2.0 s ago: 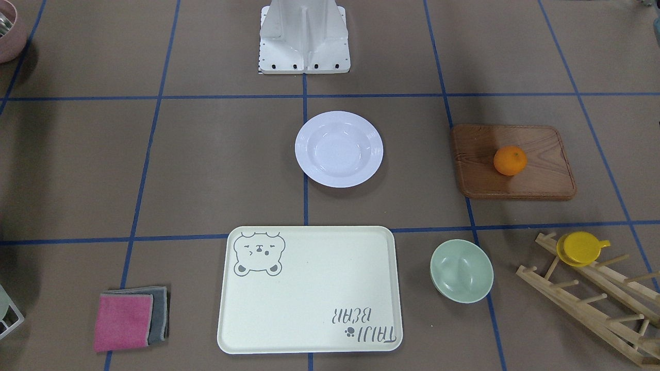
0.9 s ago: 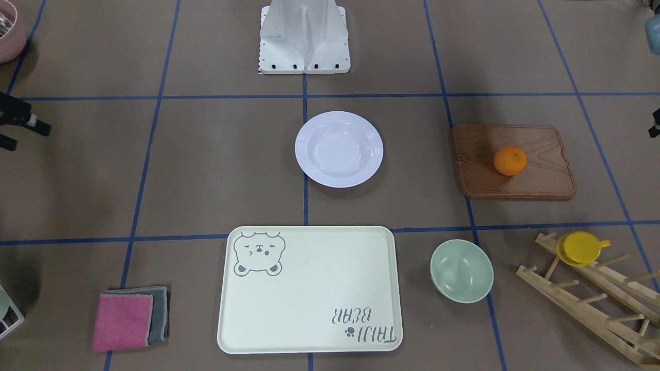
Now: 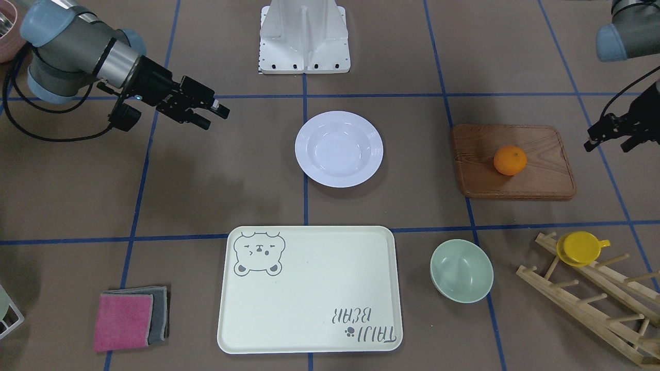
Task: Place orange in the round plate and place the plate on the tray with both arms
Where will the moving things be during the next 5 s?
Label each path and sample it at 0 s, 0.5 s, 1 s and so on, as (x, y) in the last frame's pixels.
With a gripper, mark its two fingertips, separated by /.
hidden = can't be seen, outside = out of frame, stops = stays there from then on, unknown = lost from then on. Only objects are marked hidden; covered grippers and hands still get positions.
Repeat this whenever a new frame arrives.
orange: (509, 161) (509, 161) (509, 161) (509, 161) (507, 162) (478, 161) (439, 159) (401, 154) (365, 142) (361, 144) (358, 146)
robot's left gripper: (623, 149)/(588, 148) (558, 153)/(525, 153) (538, 155)/(506, 155) (530, 155)/(498, 156) (525, 157)/(494, 159) (507, 162)/(481, 164) (450, 157)/(424, 162) (394, 143)/(368, 148) (374, 136)/(348, 140) stops
robot's right gripper: (226, 115)/(208, 127) (253, 107)/(236, 119) (265, 104)/(248, 116) (266, 104)/(249, 116) (267, 104)/(250, 116) (274, 104)/(257, 118) (296, 126)/(278, 138) (296, 145)/(276, 154) (302, 139)/(282, 148) (309, 135)/(289, 143) (317, 132)/(297, 140)

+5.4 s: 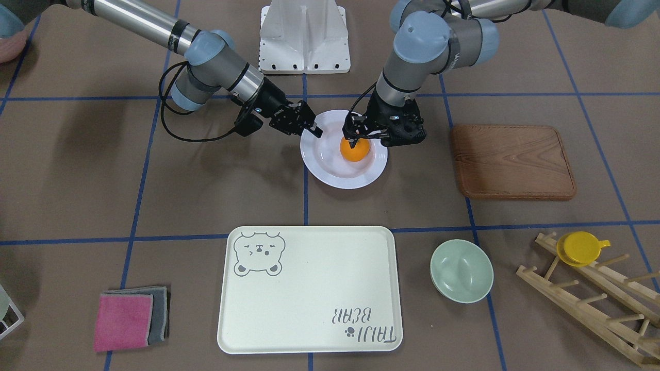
orange: (355, 147) (360, 149) (363, 178) (360, 219) (343, 250) (329, 274) (319, 290) (320, 286) (321, 283) stops
white round plate: (343, 149) (348, 149) (348, 175) (344, 211) (330, 240) (317, 263) (308, 279) stops
robot's left gripper: (387, 141)/(355, 144) (428, 141)/(394, 142) (470, 149)/(435, 148) (496, 155)/(460, 153) (512, 158)/(475, 156) (514, 158)/(477, 156) (514, 158)/(477, 156) (516, 159)/(479, 157) (538, 159)/(500, 155) (628, 152)/(584, 144) outside/(654, 137)
robot's right gripper: (321, 134)/(310, 139) (320, 135)/(318, 136) (323, 142)/(322, 143) (314, 183)/(314, 184) (304, 225)/(304, 225) (299, 236)/(299, 236) (292, 243)/(291, 242) (301, 219)/(278, 214) (239, 193)/(202, 195) (95, 196)/(40, 206) outside

